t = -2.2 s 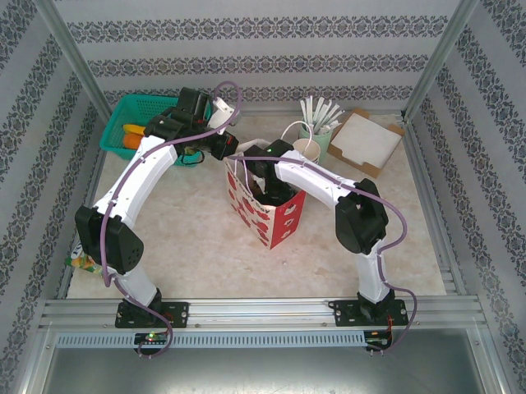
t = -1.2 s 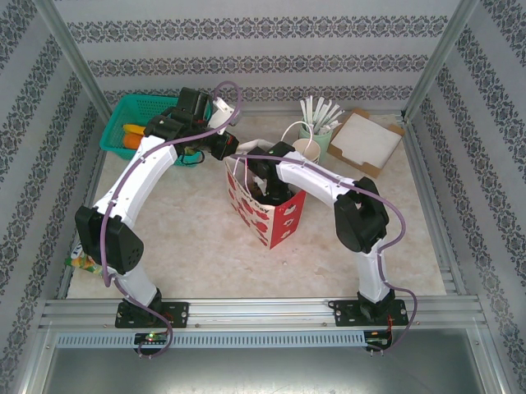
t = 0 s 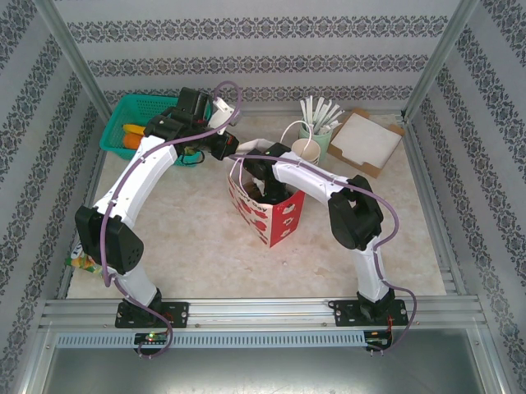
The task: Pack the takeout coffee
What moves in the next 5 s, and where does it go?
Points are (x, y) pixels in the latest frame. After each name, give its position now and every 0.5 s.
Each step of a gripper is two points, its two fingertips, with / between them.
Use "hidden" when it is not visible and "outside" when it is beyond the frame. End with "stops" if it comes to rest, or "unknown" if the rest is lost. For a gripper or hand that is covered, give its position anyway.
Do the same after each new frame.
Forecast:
red printed paper bag: (265, 195) (266, 194) (267, 193) (267, 192) (267, 190) (267, 190) (267, 190) (267, 190) (267, 189) (263, 182) (258, 176)
coffee cup with black lid: (275, 204) (276, 203) (277, 202) (278, 202) (279, 201) (279, 202) (279, 202) (279, 202) (280, 202) (276, 194) (271, 183)
robot's left gripper: (238, 147)/(238, 147) (238, 146)/(238, 146) (237, 146)/(238, 146) (237, 146)/(237, 146) (237, 145)/(237, 145) (237, 145)/(237, 145) (237, 146)/(237, 146) (237, 147)/(237, 147) (237, 147)/(237, 147) (235, 146)/(235, 146) (225, 155)/(225, 155)
robot's right gripper: (265, 224)/(287, 216) (262, 217)/(288, 209) (262, 213)/(290, 204) (263, 203)/(292, 194) (265, 186)/(296, 178) (269, 181)/(301, 172) (289, 168)/(324, 163) (308, 178)/(333, 189) (297, 184)/(311, 189) (297, 176)/(298, 176) (289, 157)/(290, 157)

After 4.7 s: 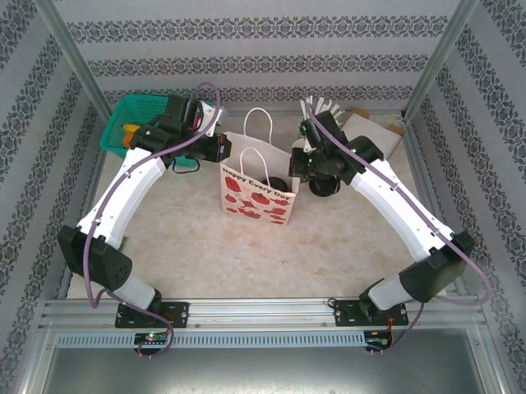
white wrapped straw: (317, 120) hidden hidden hidden (317, 120) (317, 120) hidden hidden hidden (320, 127) (280, 144)
robot's left gripper: (231, 150)/(231, 150) (220, 158)/(220, 157) (216, 159)/(221, 159) (202, 152)/(223, 149) (196, 147)/(224, 140) (196, 146)/(224, 139) (194, 148)/(223, 140) (194, 148)/(223, 141) (182, 152)/(211, 140) (184, 160)/(212, 147) (186, 162)/(214, 149)
robot's right gripper: (294, 168)/(295, 168) (289, 151)/(290, 151) (288, 155)/(300, 155) (294, 136)/(325, 136) (311, 118)/(329, 119) (304, 123)/(319, 121) (307, 126)/(315, 125) (311, 123)/(312, 122) (325, 102)/(326, 102) (340, 114)/(341, 114) (288, 125)/(289, 125)

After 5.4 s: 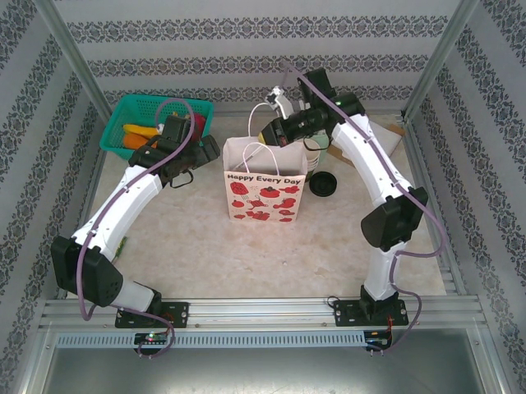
white wrapped straw: (248, 158) (278, 172) stops
cardboard tray of napkins: (366, 143) (366, 143) (366, 143) (366, 143) (366, 143) (365, 144) (367, 152) (374, 186) (372, 204) (365, 202) (362, 199)
black plastic lid: (323, 184) (323, 184) (323, 184) (323, 184) (323, 184) (323, 184) (322, 187) (320, 196) (317, 198) (314, 197) (312, 197)
white paper napkin: (367, 140) (367, 140) (367, 140) (367, 140) (367, 140) (366, 141) (366, 151) (372, 185) (370, 204) (363, 202) (360, 199)
robot's left gripper: (183, 163)/(211, 150) (183, 163)/(211, 150) (184, 161)/(212, 148) (196, 155)/(223, 146) (208, 150)/(233, 146) (208, 151)/(233, 147) (207, 151)/(232, 148) (211, 153)/(236, 149) (215, 147)/(240, 144) (213, 150)/(238, 146) (211, 148)/(236, 145)
robot's right gripper: (261, 141)/(261, 141) (256, 145)/(262, 142) (312, 126)/(327, 124) (376, 154)/(390, 162) (387, 155)/(396, 161) (385, 158)/(390, 160) (390, 166)/(390, 166) (421, 202)/(422, 202) (408, 222)/(409, 222) (395, 203)/(397, 202) (376, 182)/(401, 185)

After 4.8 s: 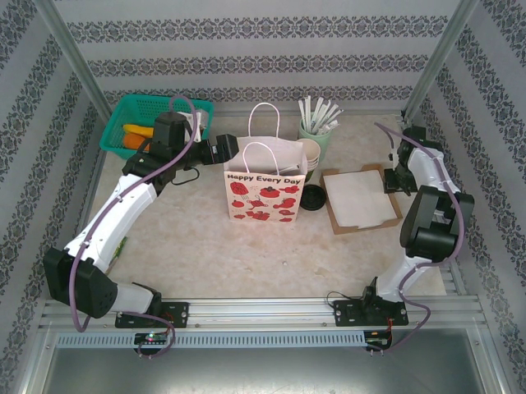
white paper napkin: (360, 199) (360, 199) (360, 199) (360, 198) (361, 196) (362, 193) (362, 194) (362, 194) (365, 190) (362, 186) (361, 195)
robot's right gripper: (390, 191)/(404, 191) (356, 179)/(384, 188) (349, 194)/(375, 202) (357, 197)/(370, 201) (363, 194)/(368, 196) (368, 189)/(369, 189) (364, 191)/(370, 192) (367, 192)/(375, 193) (372, 187)/(373, 188) (373, 178)/(380, 179) (362, 186)/(378, 189)

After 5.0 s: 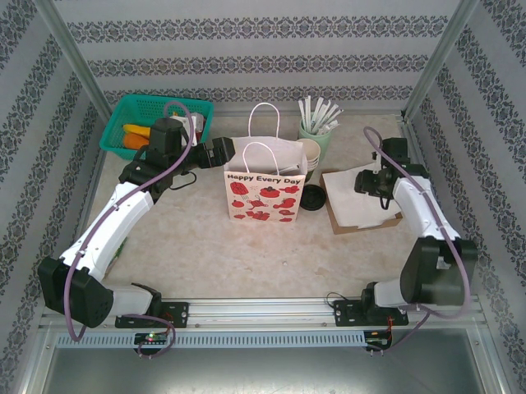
white paper napkin: (361, 195) (361, 196) (361, 197) (361, 197) (361, 199) (361, 199) (361, 199) (362, 197) (362, 195) (362, 192) (344, 149)
robot's left gripper: (206, 149)/(232, 146) (206, 150)/(232, 146) (207, 150)/(232, 146) (207, 150)/(232, 147) (207, 150)/(232, 147) (206, 150)/(232, 147) (206, 151)/(232, 147) (206, 151)/(232, 147) (206, 151)/(232, 147) (206, 150)/(232, 148) (212, 128)/(235, 145)
robot's right gripper: (361, 186)/(378, 189) (353, 197)/(366, 200) (361, 192)/(366, 193) (361, 189)/(369, 190) (353, 189)/(367, 191) (332, 182)/(348, 184) (338, 182)/(342, 182) (343, 173)/(344, 173) (343, 172)/(344, 172) (346, 168)/(347, 168) (345, 137)/(345, 137)

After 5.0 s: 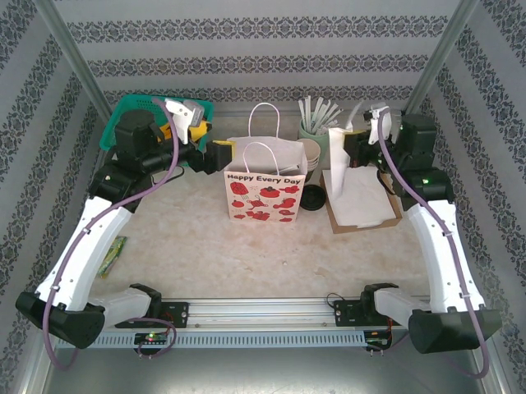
white paper napkin: (344, 149) (292, 121) (266, 108) (255, 102) (253, 104) (253, 105) (253, 107) (253, 115) (251, 138) (248, 149) (247, 157)
robot's left gripper: (213, 127)/(235, 145) (249, 107)/(260, 137) (253, 92)/(265, 123) (262, 93)/(261, 122) (260, 115)/(260, 116) (261, 116)/(261, 116) (260, 115)/(260, 118) (226, 118)/(245, 141) (187, 137)/(216, 131) (207, 152)/(227, 146) (218, 158)/(231, 154)
robot's right gripper: (344, 136)/(345, 136) (293, 112)/(293, 111) (263, 109)/(263, 108) (253, 109)/(253, 108) (262, 109)/(270, 84) (253, 114)/(260, 88) (253, 101)/(253, 100) (255, 105)/(255, 105) (249, 126)/(250, 126) (245, 139)/(245, 138) (243, 155)/(243, 155)

